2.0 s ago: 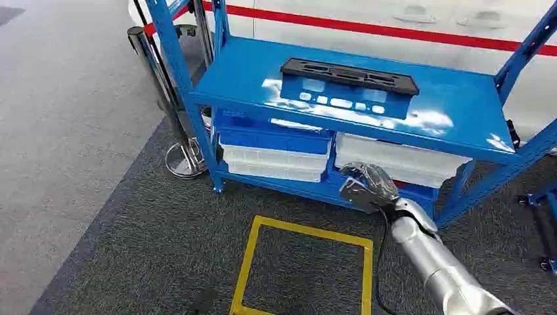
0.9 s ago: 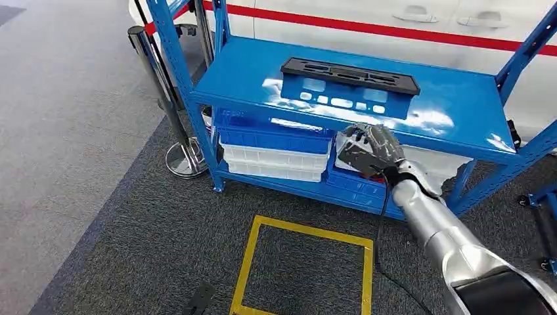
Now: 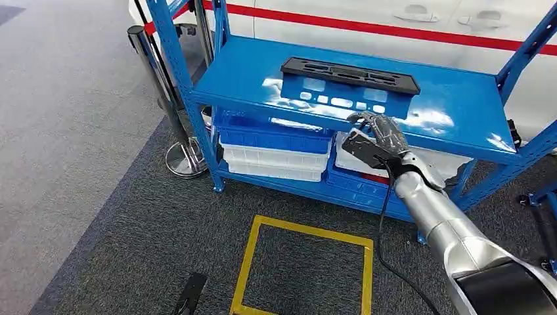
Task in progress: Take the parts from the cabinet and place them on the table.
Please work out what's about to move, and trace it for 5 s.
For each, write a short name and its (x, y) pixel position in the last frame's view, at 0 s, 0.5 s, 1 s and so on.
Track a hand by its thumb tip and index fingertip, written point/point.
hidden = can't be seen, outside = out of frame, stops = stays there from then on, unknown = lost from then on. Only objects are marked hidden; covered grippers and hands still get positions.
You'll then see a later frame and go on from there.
black license plate holder: (350, 76) (350, 76) (350, 76) (350, 76) (350, 76) (350, 76) (350, 76) (346, 82) (329, 97) (335, 123) (341, 149)
right robot hand: (356, 131)/(347, 118) (358, 137)/(353, 106) (357, 133)/(351, 105) (356, 130)/(348, 104) (355, 127)/(346, 104) (355, 126)/(346, 104) (352, 120)/(344, 96) (347, 121)/(336, 98) (347, 129)/(336, 108) (343, 141)/(334, 119) (340, 153)/(332, 130)

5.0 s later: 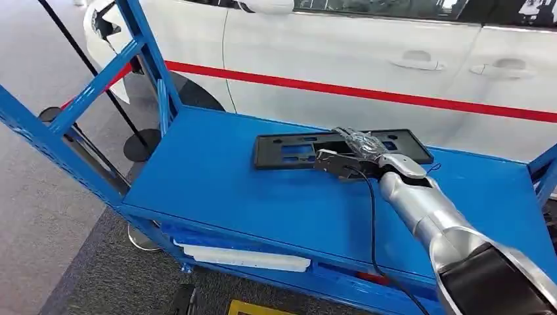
black license plate holder: (341, 149) (357, 158) (358, 159) (358, 158) (358, 158) (358, 158) (358, 157) stops
right robot hand: (340, 153)/(332, 130) (333, 155)/(325, 134) (327, 159)/(320, 138) (331, 159)/(324, 137) (333, 158)/(326, 136) (334, 158)/(327, 136) (337, 156)/(330, 133) (344, 149)/(337, 123) (346, 155)/(339, 130) (340, 167)/(332, 146) (339, 169)/(332, 148)

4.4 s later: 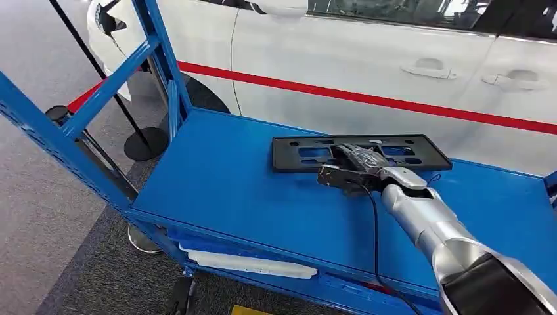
black license plate holder: (359, 153) (359, 153) (359, 153) (359, 153) (360, 156) (363, 161) (364, 162) (364, 162) (367, 162) (366, 149) (358, 99)
right robot hand: (340, 167)/(332, 146) (340, 169)/(332, 148) (339, 170)/(331, 149) (339, 171)/(331, 149) (339, 170)/(332, 150) (341, 170)/(334, 153) (341, 170)/(335, 153) (342, 170)/(336, 153) (344, 169)/(338, 153) (347, 154)/(342, 138) (357, 99)/(357, 81)

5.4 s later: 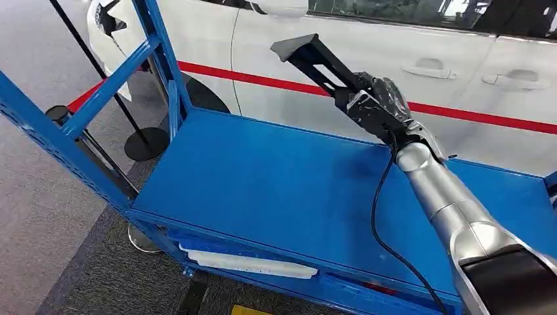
black license plate holder: (354, 99) (348, 84) (345, 88) (342, 93) (342, 98) (345, 81) (340, 76) (334, 74) (332, 77) (330, 79) (329, 82)
right robot hand: (355, 94)/(356, 76) (362, 73)/(365, 49) (360, 66)/(358, 41) (357, 68)/(350, 45) (355, 72)/(347, 50) (362, 53)/(357, 28) (358, 42)/(353, 15) (352, 39)/(348, 11) (352, 43)/(347, 16) (350, 44)/(345, 18) (349, 46)/(342, 20)

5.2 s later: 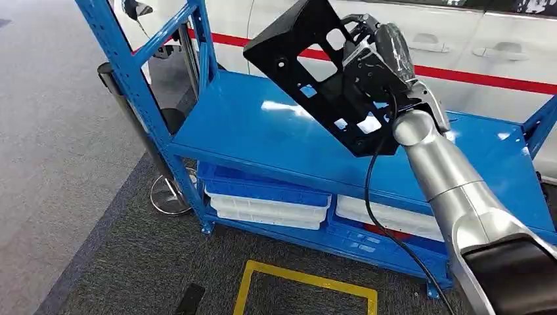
black license plate holder: (329, 84) (325, 82) (327, 89) (320, 97) (337, 123) (330, 164) (351, 194) (358, 209) (370, 213) (374, 216) (383, 205)
right robot hand: (348, 46)/(341, 21) (347, 42)/(343, 15) (346, 42)/(344, 15) (347, 50)/(351, 25) (348, 76)/(346, 53) (355, 133)/(359, 116) (364, 171)/(364, 153) (380, 188)/(384, 172) (385, 194)/(388, 177) (390, 192)/(395, 177) (403, 189)/(409, 173)

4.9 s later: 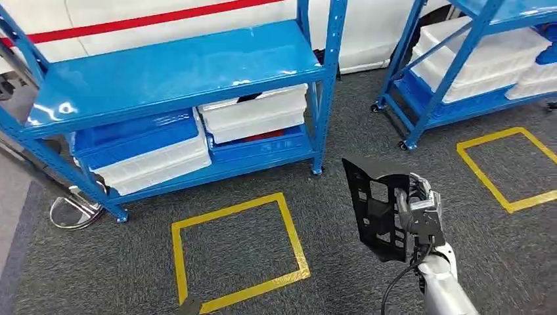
black license plate holder: (379, 208) (395, 194) (410, 180) (473, 61) (480, 41) (476, 80) (489, 52) (475, 81) (482, 66) (487, 73) (489, 78)
right robot hand: (399, 192)/(406, 177) (417, 176)/(425, 159) (434, 160)/(444, 142) outside outside outside outside outside outside outside outside

